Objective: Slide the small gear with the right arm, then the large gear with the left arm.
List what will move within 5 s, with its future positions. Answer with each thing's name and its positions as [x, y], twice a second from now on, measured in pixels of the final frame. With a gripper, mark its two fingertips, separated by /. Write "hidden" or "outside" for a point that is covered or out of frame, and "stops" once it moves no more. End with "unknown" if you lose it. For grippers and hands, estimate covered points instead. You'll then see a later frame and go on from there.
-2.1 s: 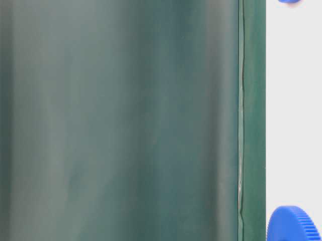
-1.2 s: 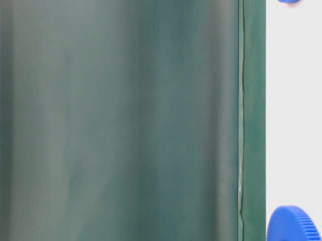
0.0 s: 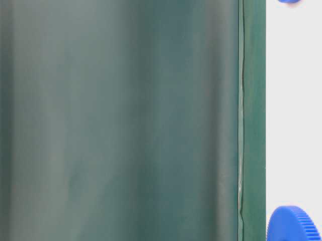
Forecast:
small blue gear: [289, 1] [290, 2] [296, 6] [299, 56] [296, 170] [299, 185] [299, 184] [298, 113] [296, 42] hidden hidden
large blue gear: [293, 232] [293, 232] [293, 232] [293, 233] [292, 235] [289, 238] stops
right gripper: outside outside outside [282, 53]/[284, 51] [277, 176]/[280, 173] [279, 191]/[282, 188] [279, 190]/[282, 187] [279, 118]/[282, 115] [278, 46]/[281, 43] outside outside

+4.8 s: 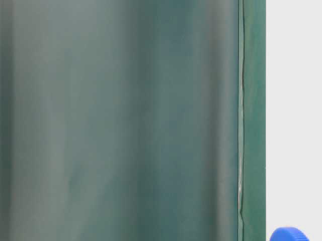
large blue gear: [289, 238] [289, 238] [289, 238] [289, 238] [289, 238] [289, 238] [289, 238] [289, 238] [290, 233] [290, 226] [291, 164]

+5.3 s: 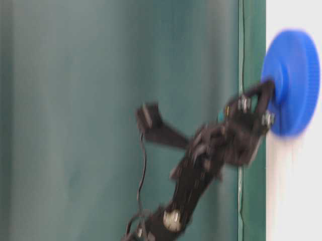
large blue gear: [290, 83] [295, 26] [295, 27] [295, 28] [295, 29] [296, 131] [293, 201] [290, 238] stops
left gripper: [270, 80]/[274, 82] [275, 14]/[279, 17] [275, 15]/[279, 17] [276, 16]/[279, 18] [276, 17]/[279, 19] [277, 125]/[280, 128] outside outside outside outside outside

